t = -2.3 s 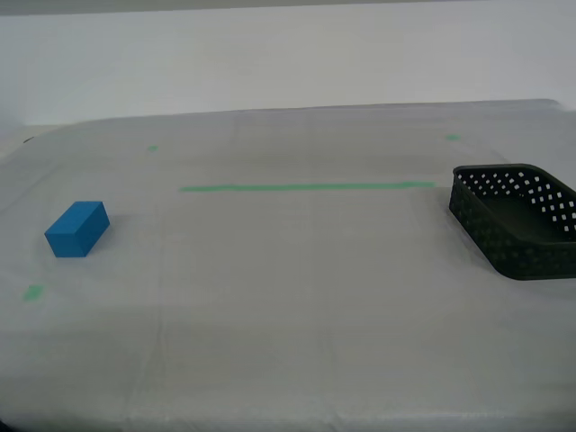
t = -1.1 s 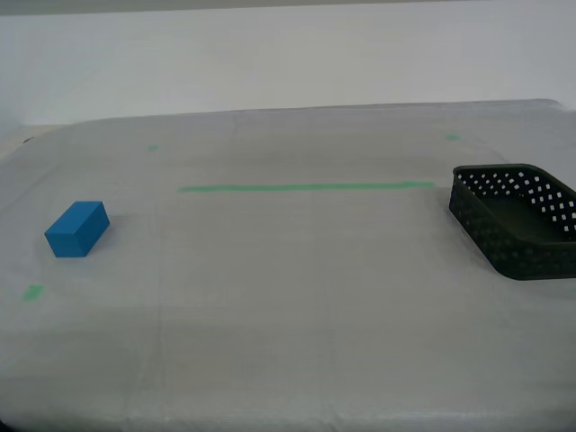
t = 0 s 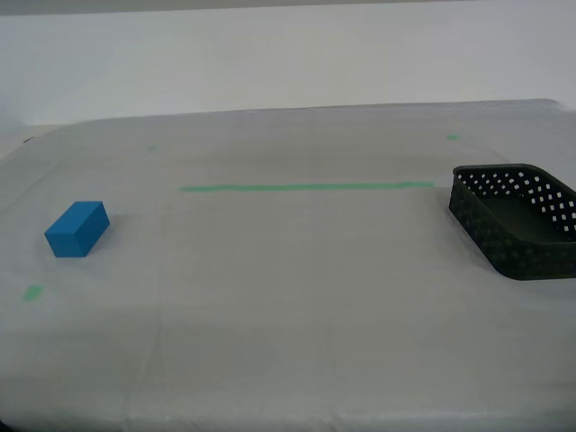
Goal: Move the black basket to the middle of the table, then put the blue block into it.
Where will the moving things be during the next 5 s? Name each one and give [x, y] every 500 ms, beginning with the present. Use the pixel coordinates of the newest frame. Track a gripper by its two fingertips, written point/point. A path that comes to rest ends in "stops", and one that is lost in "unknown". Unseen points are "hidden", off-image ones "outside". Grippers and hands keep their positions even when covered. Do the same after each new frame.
right gripper: outside outside outside outside outside [572, 140]/[574, 139] [565, 156]/[574, 156] [551, 190]/[574, 189] [542, 211]/[574, 210] [540, 217]/[574, 216] [538, 224]/[574, 223]

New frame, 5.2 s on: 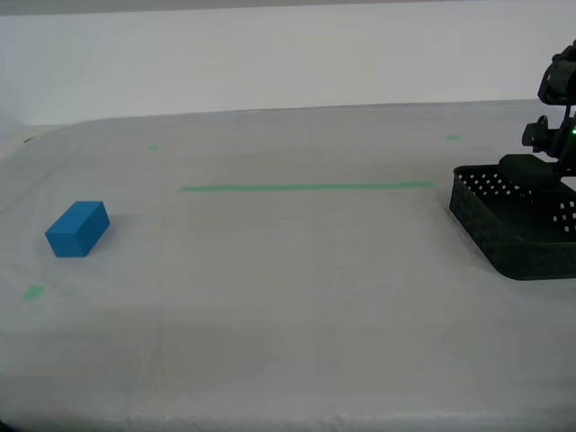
black perforated basket: [526, 221] [526, 221] [523, 218] [521, 208] [527, 173] [531, 140] [526, 97] [494, 45] [446, 39] [378, 59] [336, 94]
right gripper: [537, 227]/[574, 226] [551, 226]/[571, 226] [554, 221]/[567, 221] [557, 210]/[564, 210] [566, 175]/[572, 175] [574, 140]/[574, 140] [572, 93]/[574, 93] [530, 42]/[538, 43] [478, 36]/[485, 37] [407, 60]/[414, 61] [371, 94]/[377, 95]

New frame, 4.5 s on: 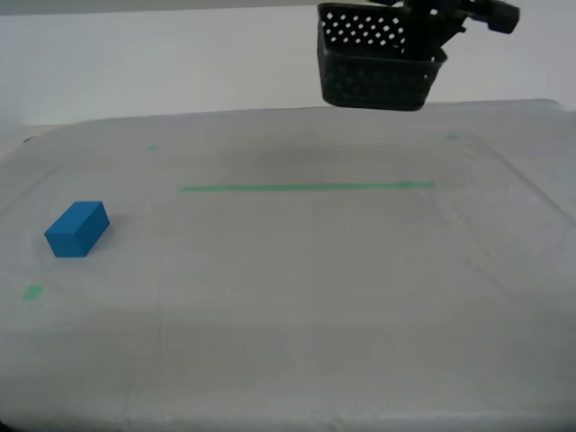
black perforated basket: [379, 58] [337, 93] [316, 118] [308, 139] [311, 152] [316, 163] [321, 171] [321, 171] [321, 176] [321, 181] [321, 181]
right gripper: [408, 59]/[415, 60] [372, 93]/[378, 94] [354, 118]/[360, 118] [348, 138]/[354, 138] [351, 149]/[357, 149] [356, 158]/[362, 159] [360, 166]/[366, 166] [361, 166]/[366, 167] [357, 168]/[367, 169] [345, 165]/[368, 169] [328, 152]/[370, 159]

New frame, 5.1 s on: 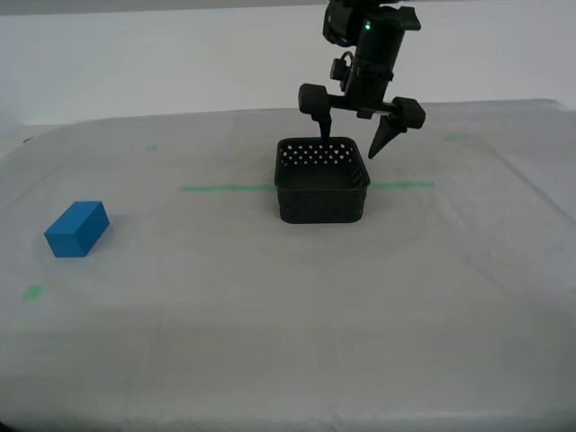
right gripper: [326, 149]/[370, 158] [345, 121]/[399, 120] [385, 74]/[445, 70] [455, 54]/[522, 50] [509, 68]/[574, 66] [513, 80]/[574, 78] stops

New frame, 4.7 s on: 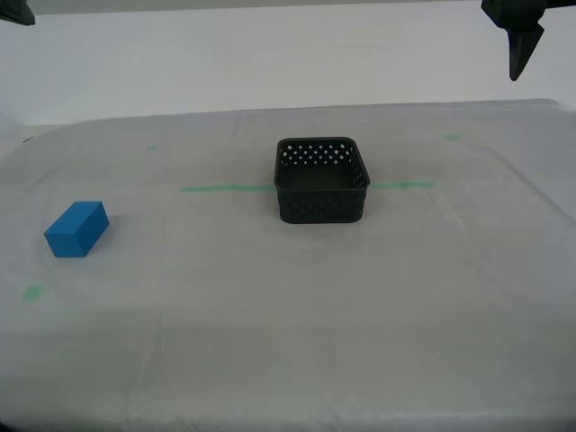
left gripper: outside outside outside [34, 149]/[42, 148] [21, 153]/[42, 153] [8, 152]/[60, 151] [5, 149]/[74, 147] [17, 169]/[85, 166] [35, 197]/[99, 194] [54, 226]/[113, 222] [55, 234]/[116, 232]

